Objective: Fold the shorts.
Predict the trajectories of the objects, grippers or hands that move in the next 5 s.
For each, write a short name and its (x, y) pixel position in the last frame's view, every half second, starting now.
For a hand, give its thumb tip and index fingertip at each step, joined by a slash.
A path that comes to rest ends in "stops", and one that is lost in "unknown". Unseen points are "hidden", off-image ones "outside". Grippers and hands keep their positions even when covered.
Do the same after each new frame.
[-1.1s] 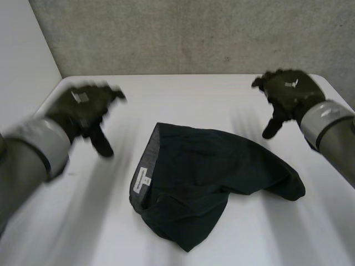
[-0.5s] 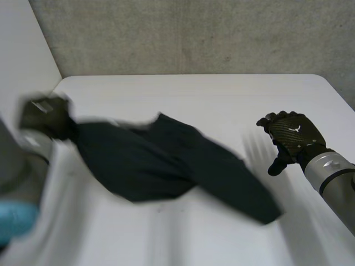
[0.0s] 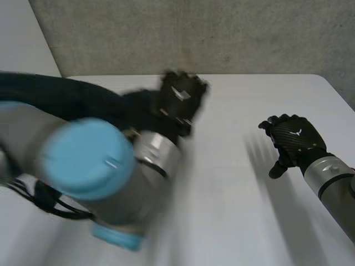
dark green shorts: (92, 111) (160, 174) (151, 176) (155, 79) (177, 130) (184, 148) (184, 147) (183, 147) (183, 150) (183, 151) (175, 131)
left black-gloved robot hand: (187, 132)/(206, 88) (170, 161)/(183, 100) (105, 215)/(107, 194) outside outside (129, 137)/(132, 89) (130, 206)/(134, 169) (128, 188)/(135, 163) (120, 179)/(126, 137) (117, 186)/(126, 152) (99, 151)/(110, 134)
right black-gloved robot hand: (272, 175)/(259, 127) (260, 181)/(241, 132) (226, 178)/(216, 159) outside (254, 49)/(240, 24) (244, 137)/(229, 97) (254, 184)/(236, 153) (255, 168)/(243, 146) (250, 163)/(238, 143) (249, 163)/(237, 142) (260, 130)/(246, 106)

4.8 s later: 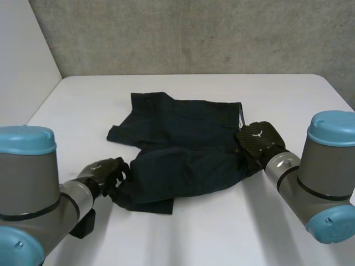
dark green shorts: (183, 152) (164, 99) (176, 154) (175, 45) (175, 102) (181, 159) (183, 150) (183, 146) (183, 146) (194, 140) (199, 140)
left black-gloved robot hand: (118, 196)/(129, 176) (71, 82)/(81, 71) (108, 129)/(114, 117) (92, 33)/(95, 22) (108, 127)/(114, 116) (118, 172)/(129, 152) (149, 127)/(160, 103) (141, 115)/(149, 65) (117, 151)/(126, 98) (115, 158)/(121, 105) (118, 162)/(121, 108)
right black-gloved robot hand: (249, 163)/(237, 142) (277, 79)/(261, 51) (243, 133)/(232, 117) (262, 30)/(254, 21) (256, 115)/(244, 100) (257, 177)/(242, 159) (250, 133)/(239, 111) (256, 135)/(244, 95) (245, 141)/(238, 113) (257, 127)/(255, 119) (267, 127)/(260, 89)

